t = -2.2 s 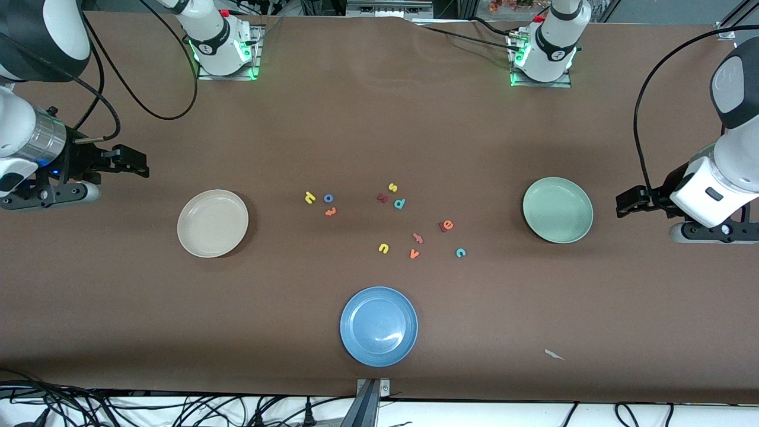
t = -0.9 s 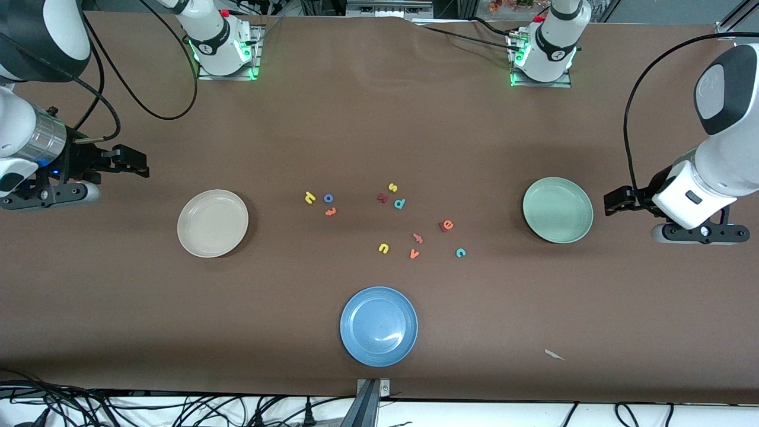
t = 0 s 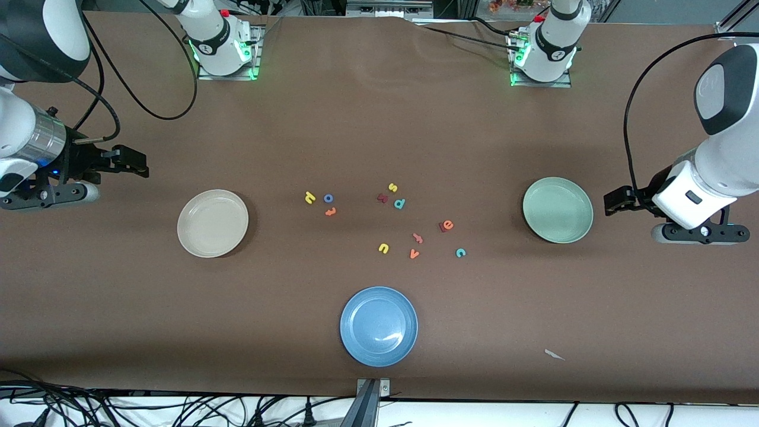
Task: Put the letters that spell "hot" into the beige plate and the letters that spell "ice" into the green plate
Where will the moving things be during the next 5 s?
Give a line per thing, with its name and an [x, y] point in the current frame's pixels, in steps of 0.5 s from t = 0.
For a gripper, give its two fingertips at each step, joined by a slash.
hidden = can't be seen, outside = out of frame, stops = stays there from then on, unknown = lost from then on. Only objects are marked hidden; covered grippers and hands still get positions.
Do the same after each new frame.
robot's left gripper: [608, 211]/[652, 212] [607, 211]/[652, 212] [607, 211]/[652, 212] [608, 211]/[653, 212] [607, 211]/[652, 212] [607, 211]/[651, 212] [607, 211]/[651, 212] [607, 211]/[651, 212] [607, 211]/[651, 212] [580, 214]/[621, 211] [520, 220]/[557, 212]

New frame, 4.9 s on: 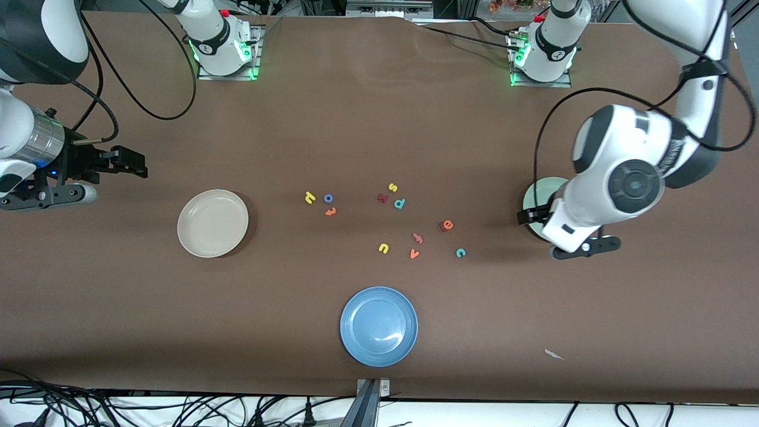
robot's left gripper: [528, 218]/[566, 211] [478, 237]/[509, 222] [455, 259]/[480, 240] [450, 259]/[470, 244] [452, 256]/[466, 246] [455, 254]/[462, 249] [474, 244]/[481, 240] [536, 217]/[545, 216] [550, 200]/[559, 199] [535, 205]/[565, 202] [476, 222]/[503, 207]
robot's right gripper: [101, 179]/[145, 174] [101, 179]/[145, 174] [106, 178]/[149, 172] [113, 179]/[156, 172] [123, 180]/[165, 173] [152, 180]/[193, 175] [205, 188]/[243, 191] [246, 193]/[279, 197] [269, 188]/[299, 195] [281, 188]/[309, 196] [290, 192]/[317, 198]

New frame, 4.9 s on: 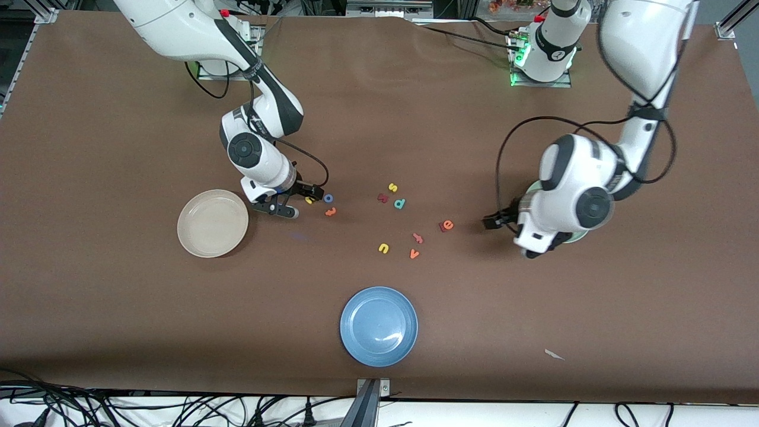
yellow letter h: [310, 198] [310, 198] [310, 198] [303, 200] [280, 206] [256, 211] [234, 217] [215, 224] stops
robot's left gripper: [486, 219]/[514, 205] [448, 238]/[467, 218] [455, 240]/[465, 217] [446, 235]/[453, 211] [442, 230]/[447, 211] [443, 229]/[446, 215] [444, 227]/[446, 219] [467, 226]/[471, 219] [530, 202]/[537, 197] [565, 191]/[573, 188] [560, 190]/[568, 188]
robot's right gripper: [289, 191]/[316, 198] [292, 194]/[318, 199] [295, 195]/[317, 199] [301, 196]/[316, 199] [304, 197]/[314, 199] [283, 201]/[293, 202] [217, 216]/[228, 215] [204, 216]/[224, 213] [254, 202]/[274, 204] [305, 187]/[325, 192] [312, 189]/[333, 195]

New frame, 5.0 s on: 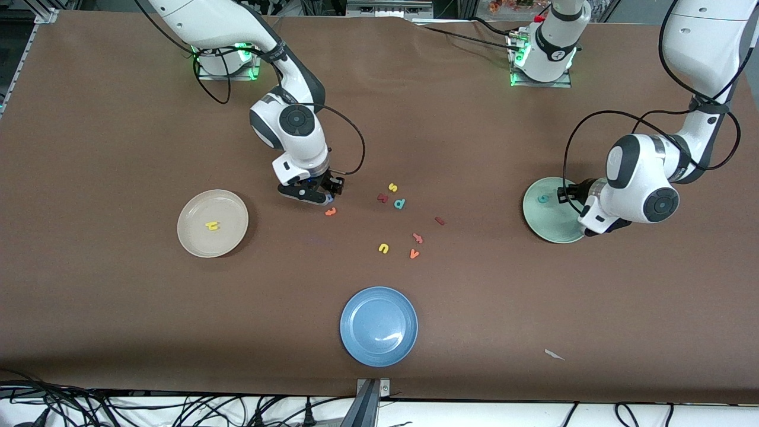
blue letter o: [328, 198] hidden hidden hidden hidden hidden hidden hidden hidden [234, 227] [234, 227]
robot's left gripper: [560, 190]/[568, 188] [553, 197]/[580, 189] [507, 202]/[538, 192] [443, 218]/[469, 202] [435, 222]/[452, 207] [431, 222]/[443, 209] [430, 222]/[438, 213] [441, 222]/[442, 220] [504, 202]/[506, 201] [544, 192]/[546, 191] [544, 198]/[557, 194]
robot's right gripper: [312, 189]/[333, 195] [314, 192]/[334, 198] [315, 193]/[334, 199] [319, 194]/[332, 199] [321, 197]/[329, 199] [270, 215]/[279, 217] [220, 221]/[230, 220] [219, 217]/[239, 216] [260, 211]/[279, 213] [303, 203]/[321, 209] [318, 205]/[334, 213]

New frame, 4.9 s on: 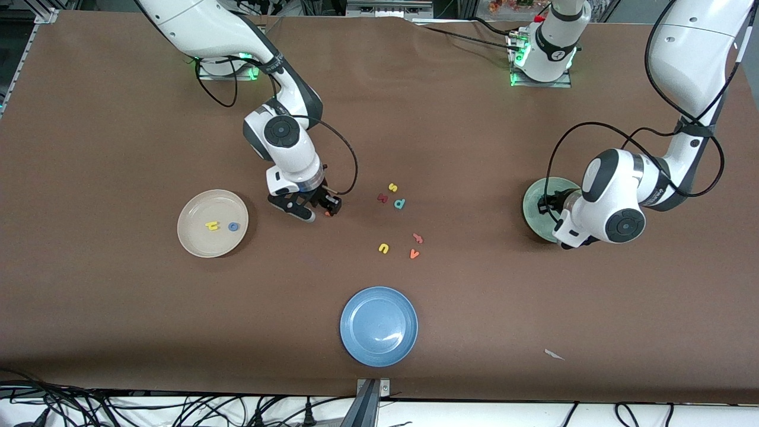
orange letter t: [331, 211] [331, 211] [331, 211] [331, 211] [328, 212] [295, 218] [260, 221] hidden [214, 203] stops
robot's left gripper: [546, 197]/[555, 194] [552, 211]/[584, 201] [595, 201]/[634, 192] [645, 182]/[690, 180] [641, 191]/[685, 193] [632, 202]/[676, 203] stops
robot's right gripper: [316, 205]/[332, 213] [324, 204]/[338, 212] [320, 208]/[334, 216] [324, 210]/[335, 216] [329, 211]/[334, 214] [302, 216]/[307, 219] [238, 212]/[245, 213] [211, 198]/[219, 198] [199, 197]/[225, 197] [165, 178]/[203, 180] [131, 161]/[173, 164]

